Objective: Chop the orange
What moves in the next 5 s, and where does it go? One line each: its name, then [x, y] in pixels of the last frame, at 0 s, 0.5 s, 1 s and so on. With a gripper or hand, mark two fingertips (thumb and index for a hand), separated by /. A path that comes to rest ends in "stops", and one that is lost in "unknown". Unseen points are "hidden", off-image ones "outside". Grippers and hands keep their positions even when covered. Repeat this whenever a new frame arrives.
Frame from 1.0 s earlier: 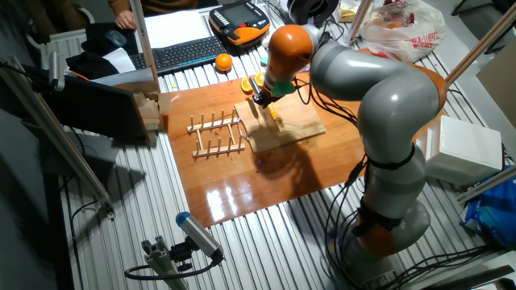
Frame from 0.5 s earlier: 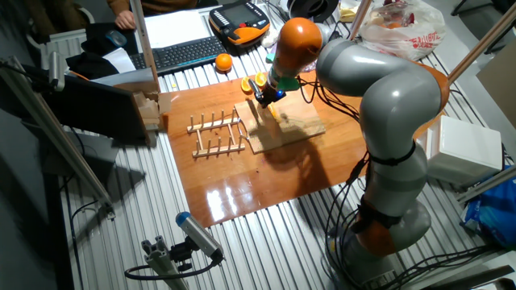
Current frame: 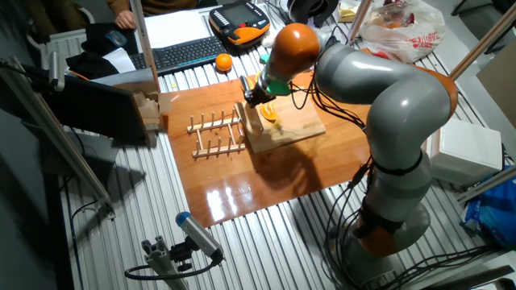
kitchen knife: [252, 107] [250, 108] [247, 109] [248, 109] [248, 109] [239, 111] [231, 113] [229, 116] [229, 117] stops
gripper: [252, 106]/[252, 106] [245, 108]/[246, 108] [245, 108]/[246, 108] [246, 108]/[247, 108] [246, 108]/[246, 108] [235, 109]/[235, 109] [232, 110]/[232, 110] [227, 113]/[228, 113] [228, 117]/[228, 117] stops

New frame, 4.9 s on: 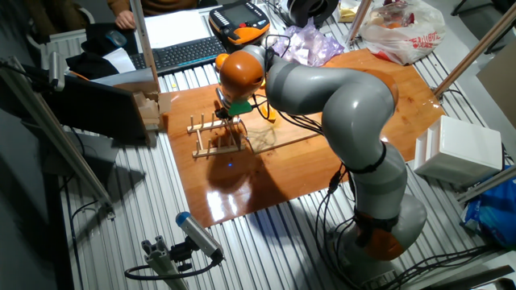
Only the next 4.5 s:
human hand: [135, 21]/[132, 28] [135, 21]/[132, 28] [135, 21]/[132, 28] [135, 21]/[132, 28] [139, 19]/[136, 27] [168, 24]/[167, 32] [200, 36]/[203, 44] [198, 38]/[198, 47] [201, 38]/[201, 47] [208, 33]/[210, 42]
gripper: [227, 118]/[228, 118] [227, 119]/[227, 119] [227, 121]/[229, 120] [226, 115]/[228, 115] [231, 112]/[232, 112] [240, 108]/[240, 108] stops

